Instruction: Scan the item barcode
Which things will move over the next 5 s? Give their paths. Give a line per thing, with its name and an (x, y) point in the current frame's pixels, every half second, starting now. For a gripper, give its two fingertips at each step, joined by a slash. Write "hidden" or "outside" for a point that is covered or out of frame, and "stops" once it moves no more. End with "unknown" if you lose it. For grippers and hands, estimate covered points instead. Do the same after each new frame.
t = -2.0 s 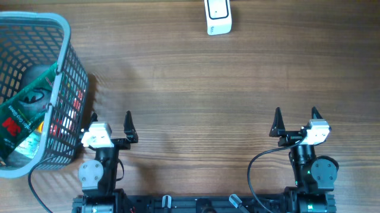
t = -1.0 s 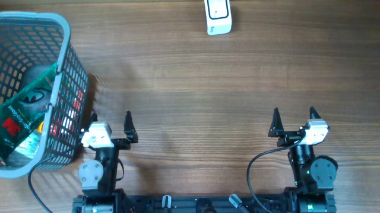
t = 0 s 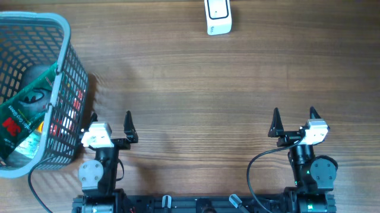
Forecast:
green 3M glove package: (24, 111) (24, 111) (24, 111) (24, 111) (24, 111) (24, 111) (24, 111) (24, 111) (24, 111) (24, 111) (20, 98)
robot's left gripper: (96, 115)/(128, 113) (126, 112)/(152, 122) (125, 109)/(149, 123) (119, 79)/(144, 94) (127, 63)/(151, 87) (35, 25)/(64, 1) (4, 39)/(25, 2) (16, 97)/(6, 62) (33, 114)/(12, 86) (41, 114)/(25, 94) (34, 105)/(33, 105)

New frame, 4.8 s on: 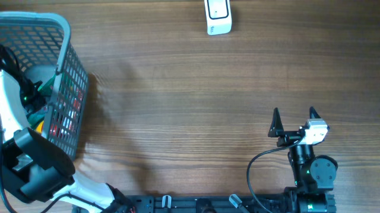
green 3M glove package: (25, 110) (13, 80) (20, 49) (120, 58) (188, 85) (212, 95) (211, 99) (207, 103) (202, 108) (199, 111) (199, 111)
robot's left gripper: (37, 107)/(36, 107) (3, 90)/(2, 90) outside (131, 56)/(131, 55) (193, 91)/(193, 91) (215, 104)/(215, 104) (217, 103)/(217, 103) (208, 115)/(215, 114) (174, 102)/(191, 97) (149, 77)/(178, 67) (1, 67)/(22, 27)

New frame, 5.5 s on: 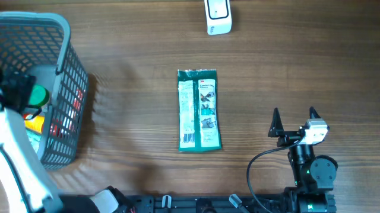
red sauce bottle with yellow label: (37, 124) (37, 124) (37, 124) (37, 124) hidden (27, 105) (15, 91) (85, 64) (171, 82) (222, 100) (221, 101)
robot's left gripper: (12, 118)/(24, 84) (40, 137)/(53, 109) (44, 140)/(56, 113) (46, 137)/(56, 111) (52, 136)/(58, 117) (29, 121)/(34, 100) (1, 105)/(3, 83) (91, 77)/(97, 65) (202, 94)/(219, 89) (212, 110)/(229, 106) (209, 111)/(228, 108)

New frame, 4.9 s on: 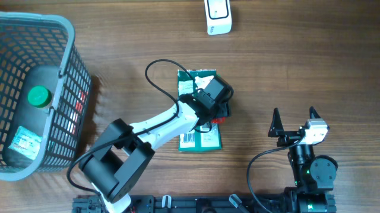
small jar with green lid: (40, 97) (40, 97) (40, 97) (40, 97) (40, 97) (40, 97) (40, 97) (40, 97) hidden hidden (161, 55)
robot's left gripper: (209, 109)/(227, 106) (216, 112)/(240, 109) (166, 56)/(197, 48) outside/(20, 27) (12, 108)/(24, 78) (28, 110)/(24, 79) (5, 103)/(25, 76) (33, 106)/(55, 90) (21, 96)/(38, 84) (6, 27)/(18, 15) (162, 51)/(176, 47)

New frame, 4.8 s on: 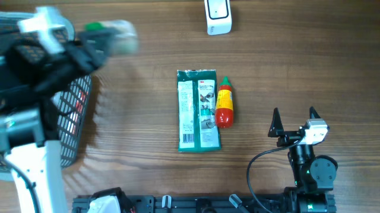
green 3M glove package: (199, 111) (199, 111) (190, 112) (181, 113) (174, 114) stops
red sauce bottle with yellow label: (224, 103) (224, 103) (217, 104) (210, 105) (204, 106) stops
small jar with green lid: (113, 38) (233, 82) (230, 89) (228, 97) (226, 103) stops
robot's left gripper: (107, 39)/(116, 33) (224, 74)/(241, 76) (234, 99)/(252, 103) (213, 97)/(239, 103) (206, 62)/(240, 66) (39, 53)/(70, 17) outside outside (15, 143)/(27, 119) (36, 151)/(46, 132) (40, 143)/(41, 143)

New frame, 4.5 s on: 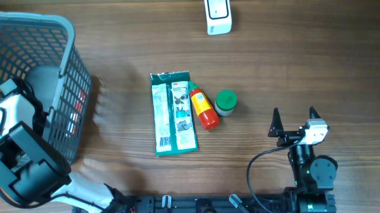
small teal wipes packet: hidden hidden hidden (117, 44) (165, 70) (183, 90) (182, 103) (183, 107) stops
robot's left gripper: (36, 151)/(46, 132) (40, 143)/(41, 143) (3, 70)/(3, 69) (131, 59)/(131, 58) (189, 91)/(189, 91) (184, 101)/(185, 101) (182, 107)/(184, 107) (169, 109)/(197, 104) (168, 110)/(196, 105) (166, 98)/(195, 93) (155, 62)/(189, 61)

